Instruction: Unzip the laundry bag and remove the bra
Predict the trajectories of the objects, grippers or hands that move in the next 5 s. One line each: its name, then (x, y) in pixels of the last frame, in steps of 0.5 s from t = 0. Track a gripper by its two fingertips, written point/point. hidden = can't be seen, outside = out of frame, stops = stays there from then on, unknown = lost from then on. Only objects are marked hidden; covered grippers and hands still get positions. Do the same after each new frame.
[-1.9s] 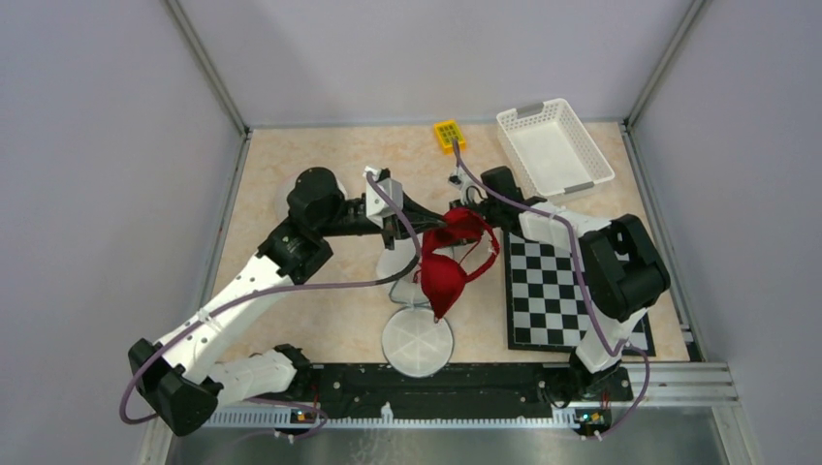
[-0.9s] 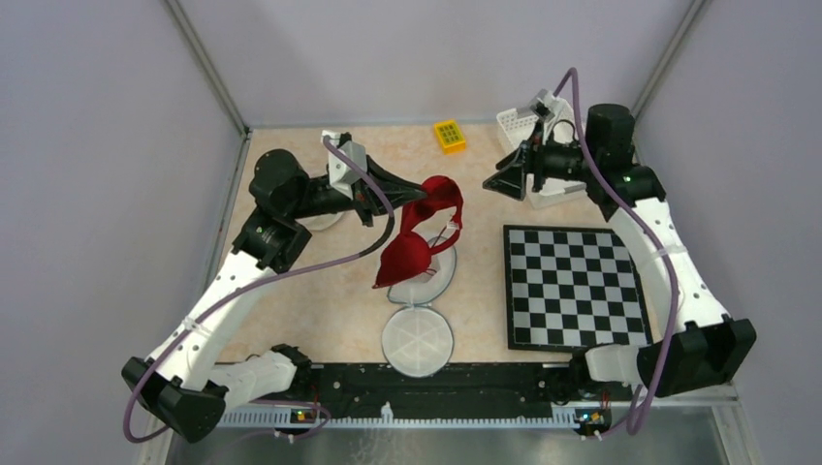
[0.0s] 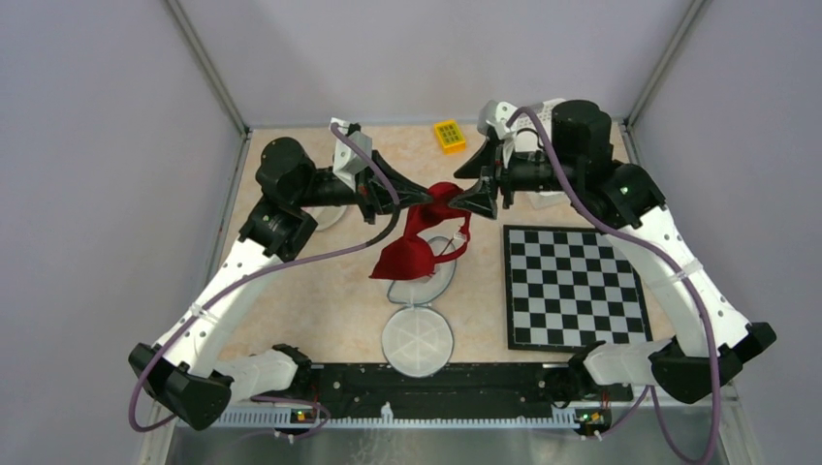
red bra: (420, 235) (428, 235) (502, 136) (564, 72) (595, 35) (603, 32) (602, 36) (593, 47) (577, 61) (565, 60) (555, 57)
robot's left gripper: (433, 194)/(433, 194) (426, 167)/(431, 194) (398, 144)/(419, 177) (398, 160)/(419, 189) (398, 166)/(418, 194) (397, 170)/(418, 199) (397, 173)/(417, 201) (397, 176)/(417, 204) (396, 179)/(416, 206) stops
robot's right gripper: (448, 201)/(453, 177) (455, 180)/(455, 180) (540, 85)/(540, 85) (617, 4)/(617, 4) outside outside outside outside (631, 8)/(631, 8) (604, 20)/(604, 20) (599, 8)/(599, 8)

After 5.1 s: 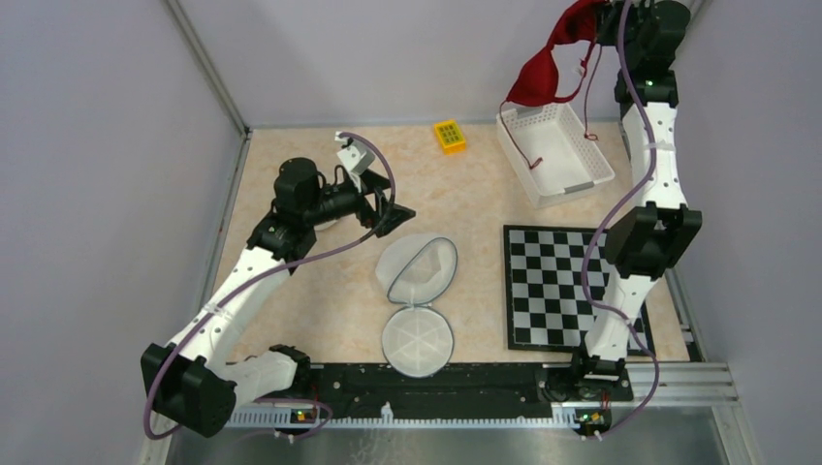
red bra: (552, 58) (551, 64) (550, 96) (562, 96) (551, 117) (549, 144) (546, 156) (545, 160) (545, 161) (545, 158) (545, 154)
robot's right gripper: (596, 9)/(596, 9) (592, 21)/(592, 21) (592, 59)/(592, 59) (604, 55)/(604, 55) (587, 101)/(587, 101) (576, 141)/(576, 141) (567, 154)/(568, 153) (559, 183)/(569, 169) (549, 156)/(559, 149) (543, 179)/(554, 174) (548, 167)/(560, 162)

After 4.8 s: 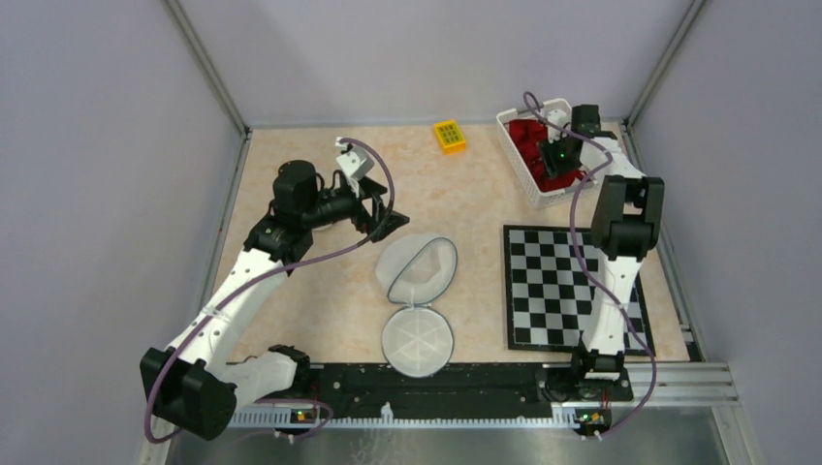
robot's left gripper: (388, 190)/(408, 217) (386, 209)/(402, 238) (387, 238)/(397, 269) (398, 257)/(405, 268) (398, 269)/(398, 269) (403, 257)/(403, 257) (395, 248)/(395, 248) (383, 235)/(396, 240) (386, 280)/(384, 304) (387, 351)/(377, 361) (393, 353)/(385, 361)
robot's right gripper: (545, 175)/(557, 170) (557, 147)/(572, 139) (523, 142)/(541, 129) (479, 216)/(491, 209) (444, 250)/(449, 245) (423, 270)/(426, 267) (433, 275)/(436, 272) (423, 271)/(427, 262) (427, 256)/(432, 248) (433, 254)/(438, 246) (434, 256)/(439, 249)

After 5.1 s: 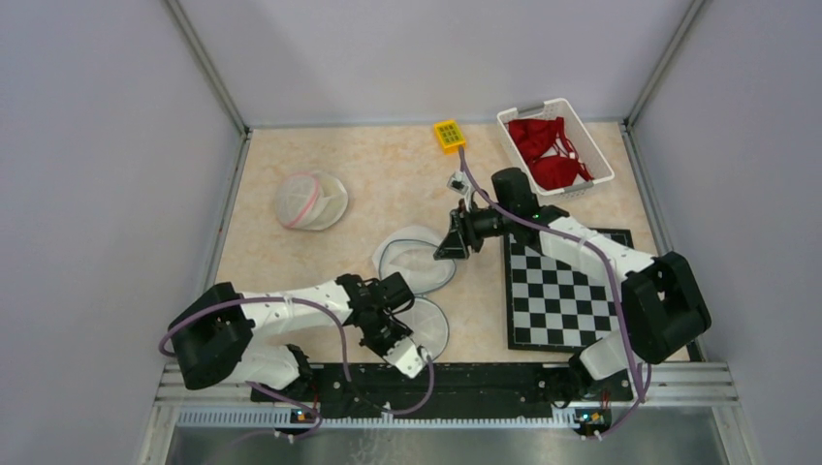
white mesh laundry bag with grey trim: (414, 295) (416, 291) (421, 283) (417, 280) (415, 275) (415, 275) (414, 274) (411, 274) (399, 275) (379, 272) (434, 216)
robot's left gripper: (393, 353)/(390, 357) (403, 348)/(403, 348) (420, 305)/(420, 305) (406, 249)/(406, 249) (401, 241)/(402, 244) (393, 235)/(399, 258) (413, 259)/(418, 283) (417, 261)/(422, 283) (403, 264)/(405, 287) (384, 258)/(387, 280) (439, 199)/(445, 220)
robot's right gripper: (434, 255)/(439, 248) (445, 243)/(451, 235) (451, 229)/(457, 220) (449, 231)/(457, 221) (442, 237)/(451, 229) (435, 238)/(443, 234) (429, 243)/(430, 242) (431, 250)/(432, 249) (445, 221)/(454, 216) (461, 206)/(473, 199) (503, 188)/(517, 185)

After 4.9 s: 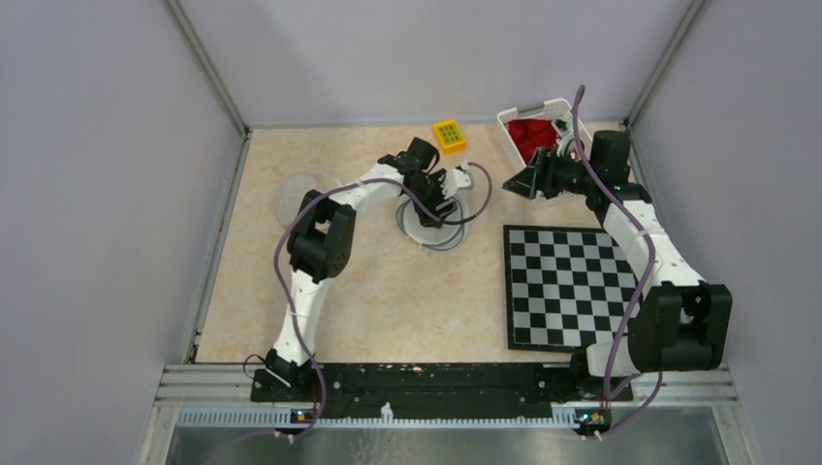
white mesh laundry bag with grey trim: (432, 220) (453, 192) stops
white mesh laundry bag with pink trim: (311, 202) (311, 202) (311, 202) (311, 202) (318, 211) (335, 236) (349, 260) (362, 284) (373, 296) (378, 297) (377, 288)
robot's left gripper: (434, 205)/(440, 226) (454, 174)/(464, 196) (428, 138)/(447, 163) (304, 163)/(332, 175) (303, 199)/(324, 208) (347, 259)/(350, 265) (353, 279)/(349, 307) (339, 248)/(357, 269) (360, 274)/(381, 288) (376, 272)/(383, 297) (390, 256)/(372, 285)
robot's right gripper: (503, 185)/(517, 181) (505, 194)/(519, 190) (506, 194)/(520, 189) (501, 208)/(514, 203) (498, 211)/(511, 206) (494, 216)/(506, 211) (484, 224)/(495, 217) (477, 230)/(488, 222) stops

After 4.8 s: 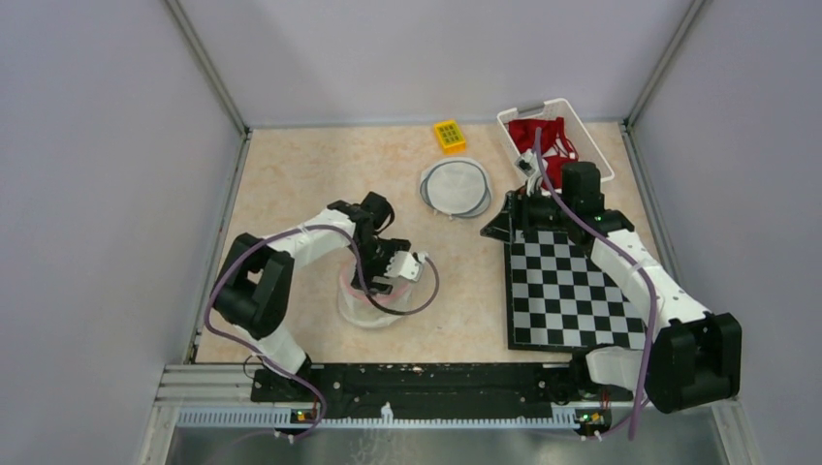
white mesh laundry bag with pink trim: (376, 292) (378, 281) (375, 280) (381, 269) (391, 256) (395, 254) (397, 252) (400, 251) (404, 257) (408, 262) (412, 266)
robot's left gripper: (387, 265)/(375, 293) (377, 236)/(370, 272) (368, 260)/(382, 287) (387, 253)/(382, 284) (404, 225)/(397, 263) (423, 269)/(417, 296) (424, 262)/(421, 283) (413, 256)/(413, 256) (403, 245)/(403, 245) stops
robot's right gripper: (481, 231)/(494, 222) (477, 235)/(490, 227) (473, 238)/(484, 230) (473, 237)/(484, 229) (473, 236)/(485, 228) (474, 221)/(486, 212) (480, 217)/(493, 209) (482, 220)/(495, 211) (476, 236)/(485, 223) (464, 257)/(467, 240) (444, 271)/(449, 243)

